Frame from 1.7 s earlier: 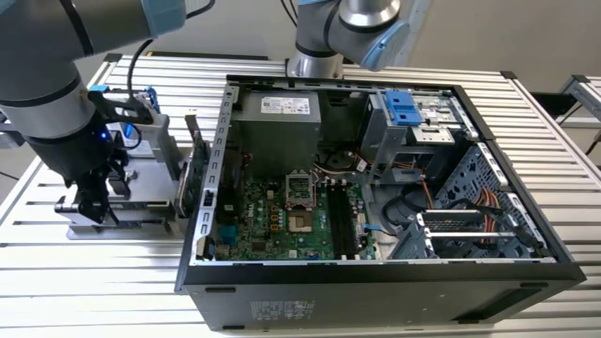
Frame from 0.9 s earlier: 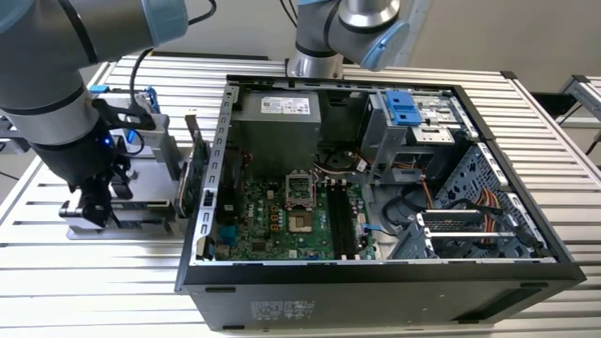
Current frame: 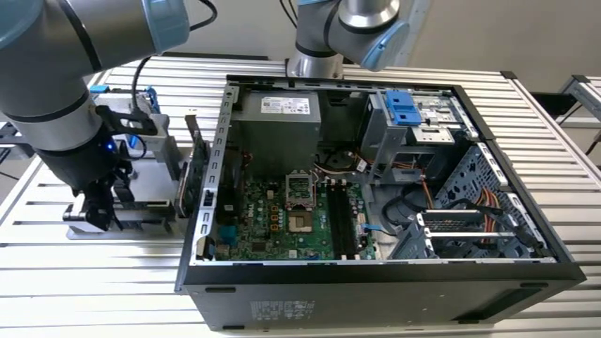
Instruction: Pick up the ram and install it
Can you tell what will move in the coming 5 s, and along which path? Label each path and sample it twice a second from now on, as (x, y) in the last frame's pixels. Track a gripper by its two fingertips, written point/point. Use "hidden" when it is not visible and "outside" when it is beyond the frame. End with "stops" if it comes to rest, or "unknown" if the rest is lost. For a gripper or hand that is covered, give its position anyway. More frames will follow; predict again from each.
gripper: (128, 189)/(109, 236) (129, 191)/(110, 238) (130, 193)/(112, 241) (131, 196)/(113, 243) (131, 200)/(113, 247) stops

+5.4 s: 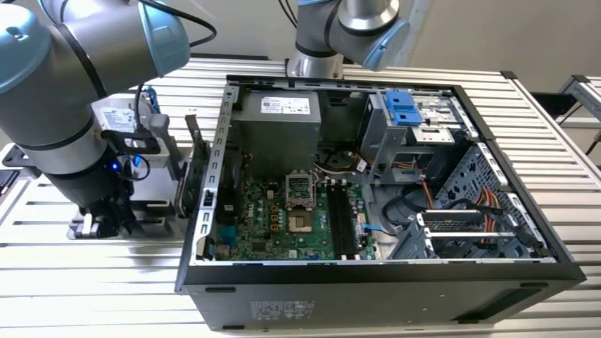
RAM stick: (119, 223) (119, 223) (119, 223) (119, 223) (118, 223) (117, 222) (116, 221) (115, 219) (114, 217) stops
gripper: (127, 224)/(125, 230) (126, 227)/(126, 227) (126, 227)/(126, 227) (126, 227)/(126, 227) (126, 227)/(126, 227) (125, 225)/(125, 225) (124, 224)/(124, 224) (122, 222)/(122, 222) (121, 220)/(121, 220) stops

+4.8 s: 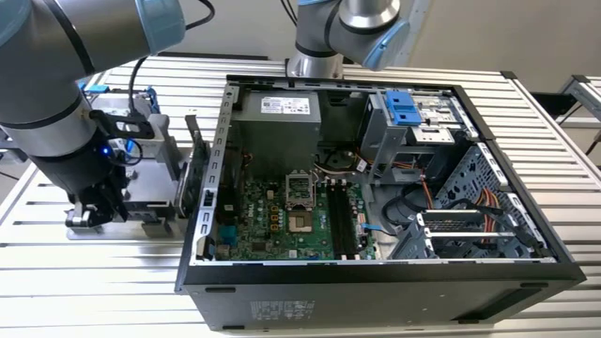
RAM stick: (112, 215) (111, 213) (109, 211) (108, 209) (106, 207) (105, 205) (104, 203) (102, 200) (100, 196) (97, 192) (95, 189)
gripper: (119, 218)/(119, 218) (118, 216)/(118, 216) (117, 214)/(117, 214) (116, 212)/(116, 212) (114, 210)/(114, 210) (113, 208)/(113, 208) (111, 205)/(111, 205) (109, 203)/(109, 203) (107, 199)/(107, 199) (105, 196)/(105, 196) (103, 192)/(103, 192)

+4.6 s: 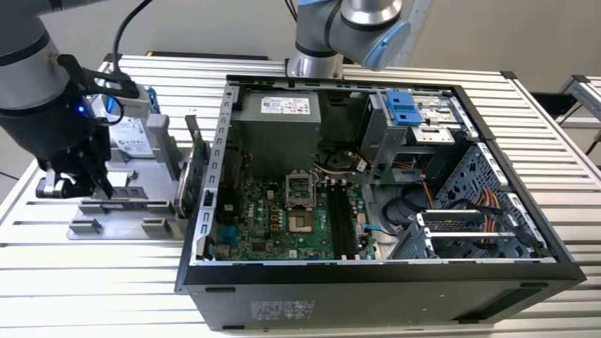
RAM stick: (97, 192) (94, 188) (92, 185) (90, 181) (88, 178) (85, 174) (82, 170) (79, 166) (76, 161) (72, 157) (69, 153)
gripper: (104, 195)/(104, 195) (102, 192)/(102, 192) (101, 189)/(101, 189) (99, 186)/(99, 186) (97, 183)/(97, 183) (94, 179)/(94, 179) (91, 174)/(91, 174) (88, 170)/(88, 170) (85, 165)/(85, 165) (83, 161)/(83, 161) (80, 157)/(80, 157)

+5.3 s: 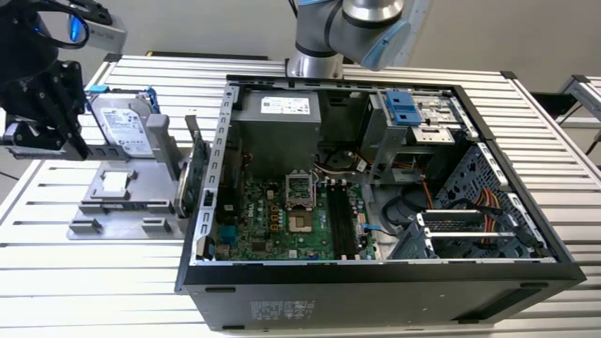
RAM stick: (68, 151) (65, 148) (63, 145) (61, 143) (66, 142) (71, 142) (76, 142) (81, 142) (89, 142) (96, 142) (105, 142)
gripper: (79, 155)/(79, 155) (77, 152)/(77, 152) (75, 148)/(75, 148) (75, 146)/(75, 146) (74, 146)/(74, 146) (79, 146)/(79, 146) (86, 145)/(86, 145) (93, 145)/(93, 145) (101, 145)/(101, 145) (109, 145)/(109, 145) (117, 145)/(117, 145)

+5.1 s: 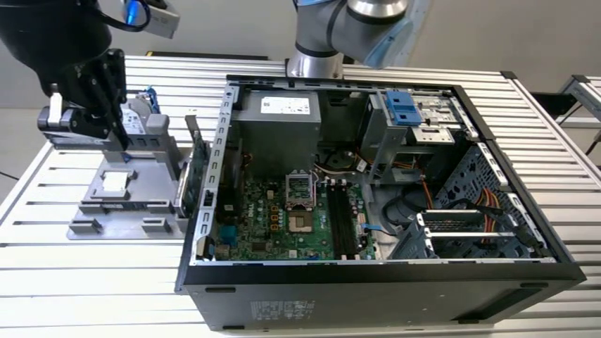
RAM stick: (107, 142) (118, 141) (129, 141) (139, 141) (149, 141) (159, 141) (166, 141) (176, 141) (186, 141) (195, 141) (204, 141)
gripper: (118, 145)/(118, 145) (127, 145)/(127, 145) (142, 145)/(142, 145) (151, 145)/(151, 145) (160, 145)/(160, 145) (170, 145)/(170, 145) (179, 144)/(179, 144) (188, 144)/(188, 144) (197, 144)/(197, 144) (206, 144)/(206, 144) (215, 144)/(215, 144)

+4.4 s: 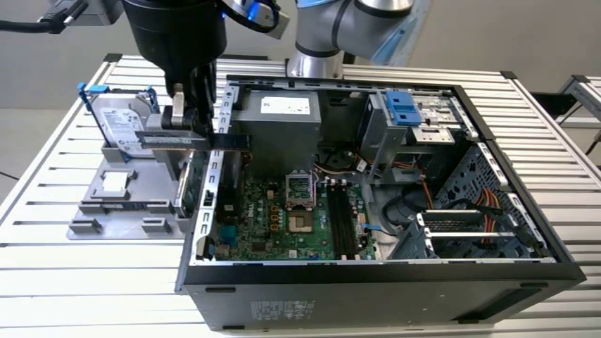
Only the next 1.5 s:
RAM stick: (193, 141) (202, 141) (211, 141) (220, 141)
gripper: (205, 144)/(205, 144) (213, 144)/(213, 144) (223, 144)/(223, 144) (232, 144)/(232, 144)

